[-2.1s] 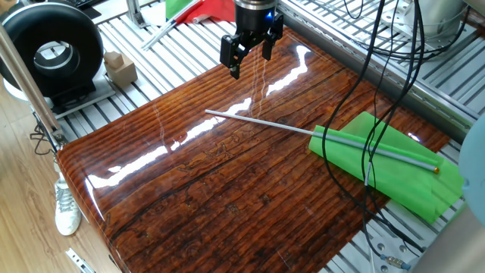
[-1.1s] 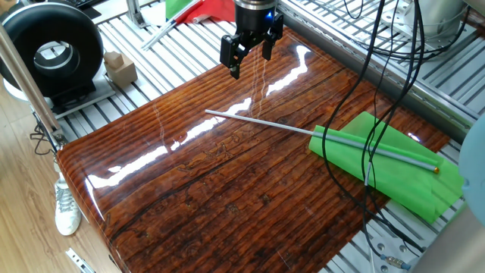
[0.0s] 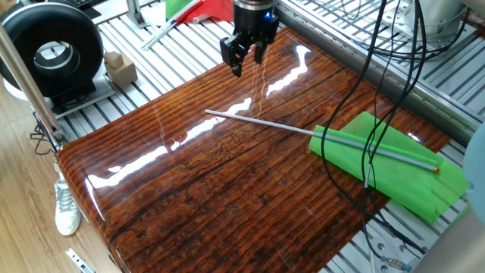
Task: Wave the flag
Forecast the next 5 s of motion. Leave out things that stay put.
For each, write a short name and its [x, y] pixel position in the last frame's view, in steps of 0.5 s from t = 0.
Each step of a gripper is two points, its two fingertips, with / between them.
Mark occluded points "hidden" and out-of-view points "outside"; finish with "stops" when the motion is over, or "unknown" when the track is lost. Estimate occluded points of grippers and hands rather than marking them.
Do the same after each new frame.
gripper: [240, 67]/[241, 67] [239, 66]/[240, 66] [239, 66]/[240, 66] [239, 66]/[240, 66] [239, 66]/[240, 66] [240, 66]/[240, 66] [240, 65]/[240, 64] [243, 59]/[243, 58] [239, 63]/[240, 62] [238, 76]/[238, 75] [238, 84]/[238, 84]

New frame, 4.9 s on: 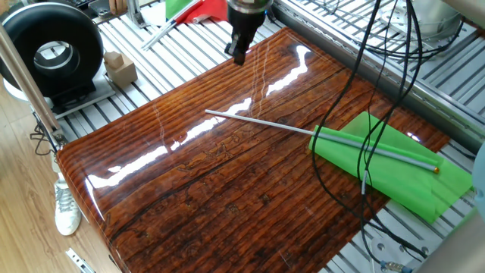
gripper: [239, 62]/[240, 62] [238, 76]/[238, 75] [238, 84]/[238, 84] [232, 88]/[232, 87] [238, 88]/[238, 88] [240, 91]/[241, 88] [245, 104]/[247, 98] [239, 112]/[242, 107] [229, 109]/[233, 103] stops

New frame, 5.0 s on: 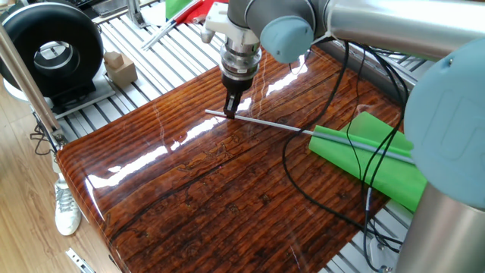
green flag with silver pole: [376, 158] [376, 158] [376, 158] [376, 159] [377, 157] [380, 152] [391, 151] [410, 148] [413, 132] [416, 116] [418, 100]
gripper: [231, 118]/[234, 110] [231, 121]/[233, 112] [230, 120]/[232, 115] [231, 118]/[231, 117] [234, 115]/[234, 115] [239, 110]/[239, 110] [252, 105]/[253, 104] [268, 112]/[268, 112] [284, 84]/[284, 84] [279, 41]/[279, 41] [278, 80]/[278, 80]

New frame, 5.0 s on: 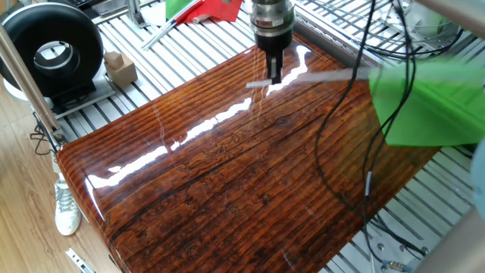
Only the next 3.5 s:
green flag with silver pole: [418, 100] [421, 102] [423, 104] [415, 114] [404, 126] [398, 133] [393, 138] [393, 138]
gripper: [278, 79]/[278, 78] [276, 91]/[276, 90] [283, 68]/[283, 67] [275, 83]/[275, 82] [257, 88]/[258, 88] [243, 85]/[243, 85] [232, 86]/[234, 81] [226, 83]/[227, 81]

